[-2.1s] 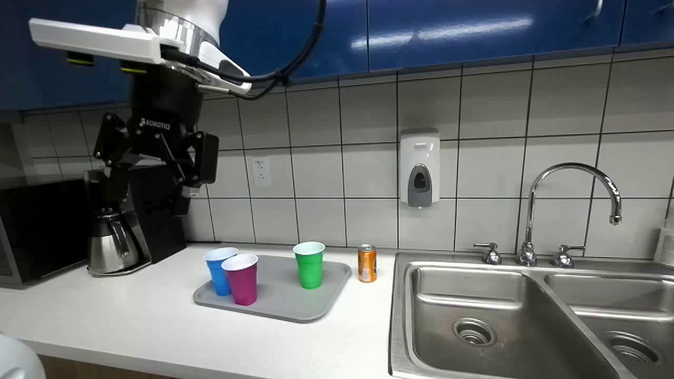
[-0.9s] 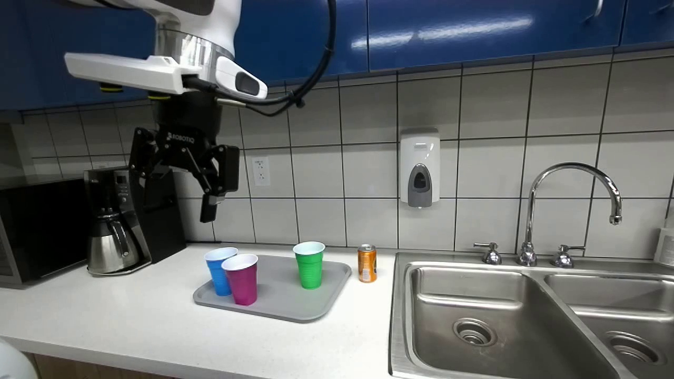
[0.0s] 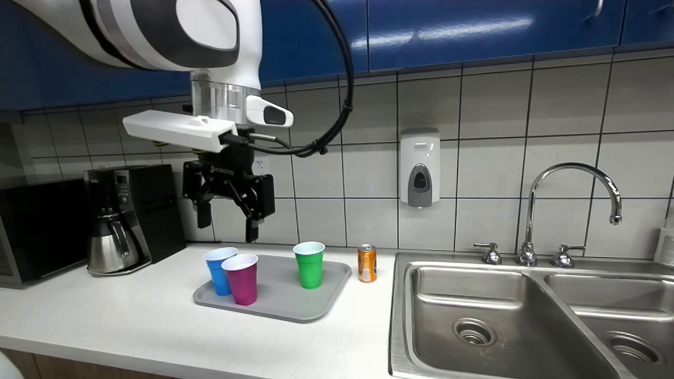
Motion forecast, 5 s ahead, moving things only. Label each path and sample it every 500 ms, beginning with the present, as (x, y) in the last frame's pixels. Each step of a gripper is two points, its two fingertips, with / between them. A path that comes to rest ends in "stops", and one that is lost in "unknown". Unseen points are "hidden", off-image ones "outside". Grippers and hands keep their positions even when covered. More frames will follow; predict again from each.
gripper: (253, 240)/(207, 228) (278, 252)/(237, 241) (292, 259)/(256, 248) (303, 258)/(272, 247) (317, 254)/(290, 245) (325, 252)/(299, 244) (326, 251)/(303, 243) (331, 256)/(309, 249) (334, 264)/(313, 257) (334, 268)/(317, 262) (329, 269)/(324, 268)

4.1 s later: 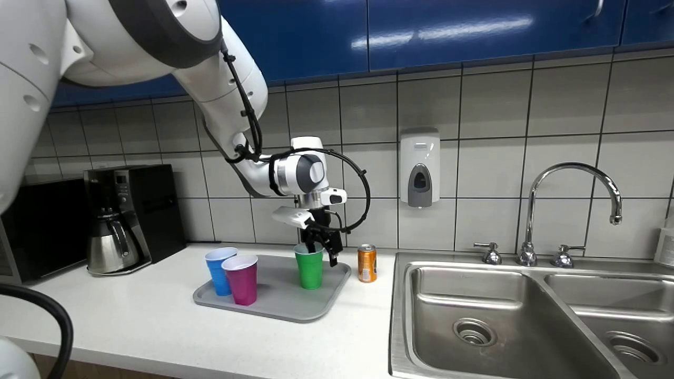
green plastic cup: (310, 264) (312, 264) (315, 264) (317, 264) (320, 257) (323, 250) (325, 256) (335, 269) (343, 280) (350, 291) (350, 300)
gripper: (334, 265)/(313, 258) (333, 269)/(318, 264) (327, 267)/(325, 267) (327, 263)/(326, 263) (328, 250)/(326, 249) (333, 249)/(332, 249) (336, 256)/(334, 255) (345, 271)/(344, 270) (357, 283)/(356, 283) (361, 294)/(360, 293) (362, 302)/(355, 297)

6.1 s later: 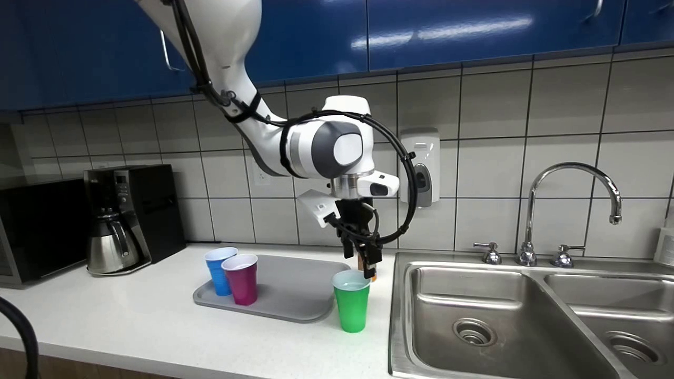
gripper: (371, 277)/(349, 260) (352, 263)/(332, 247) (326, 251)/(305, 236) (295, 243)/(273, 230) (279, 252)/(256, 240) (270, 261)/(245, 251) (268, 269)/(240, 263) (272, 272)/(243, 271) (271, 276)/(243, 275) (263, 279)/(251, 279) (258, 277)/(256, 277)

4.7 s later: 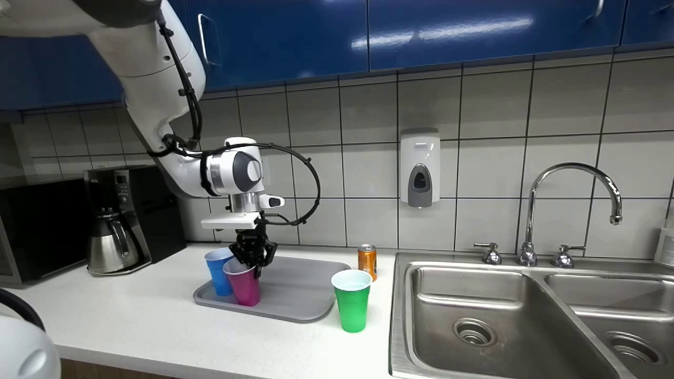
purple plastic cup: (243, 280) (243, 280) (246, 275) (251, 262) (253, 259) (249, 266) (243, 277) (236, 290) (230, 303) (229, 310) (229, 319)
gripper: (259, 279)/(255, 279) (258, 276)/(256, 276) (259, 270)/(257, 269) (264, 258)/(262, 258) (266, 256)/(264, 256) (262, 263)/(260, 263) (257, 275)/(255, 274) (249, 290)/(248, 289) (245, 303)/(243, 302) (243, 308)/(241, 307) (243, 313)/(238, 310)

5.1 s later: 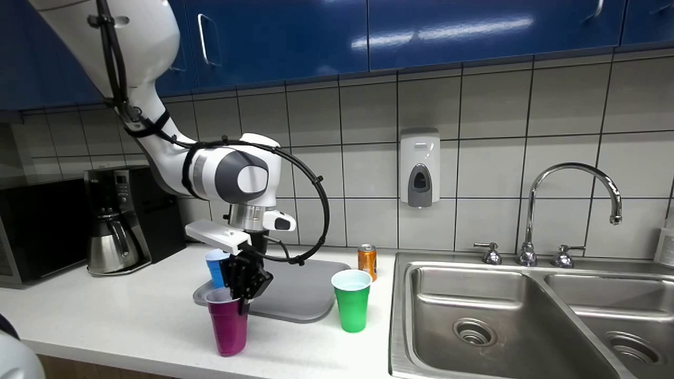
gripper: (244, 313)/(237, 310) (254, 314)/(230, 303) (263, 304)/(233, 290) (265, 288)/(235, 274) (263, 272)/(232, 259) (243, 264)/(213, 253) (220, 258)/(193, 247) (211, 251)/(189, 240) (202, 247)/(183, 238) (190, 249)/(177, 240) (184, 249)/(173, 240)

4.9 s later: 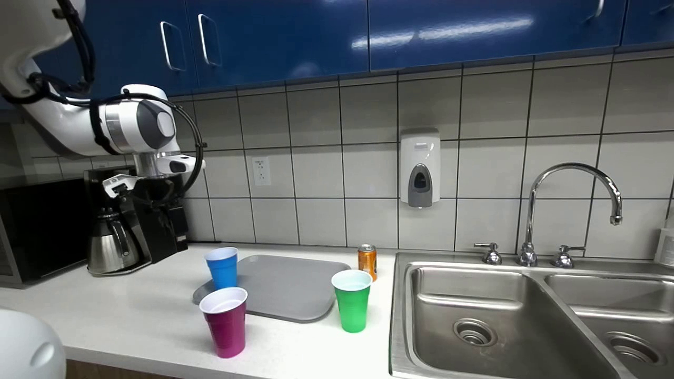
gripper: (185, 249)/(173, 240) (185, 249)/(173, 241) (191, 254)/(172, 247) (205, 257)/(181, 252) (206, 254)/(179, 251) (208, 252)/(179, 251) (213, 253)/(183, 254) (224, 255)/(194, 257) (223, 254)/(194, 258) (224, 263)/(195, 266) (220, 268)/(201, 269)

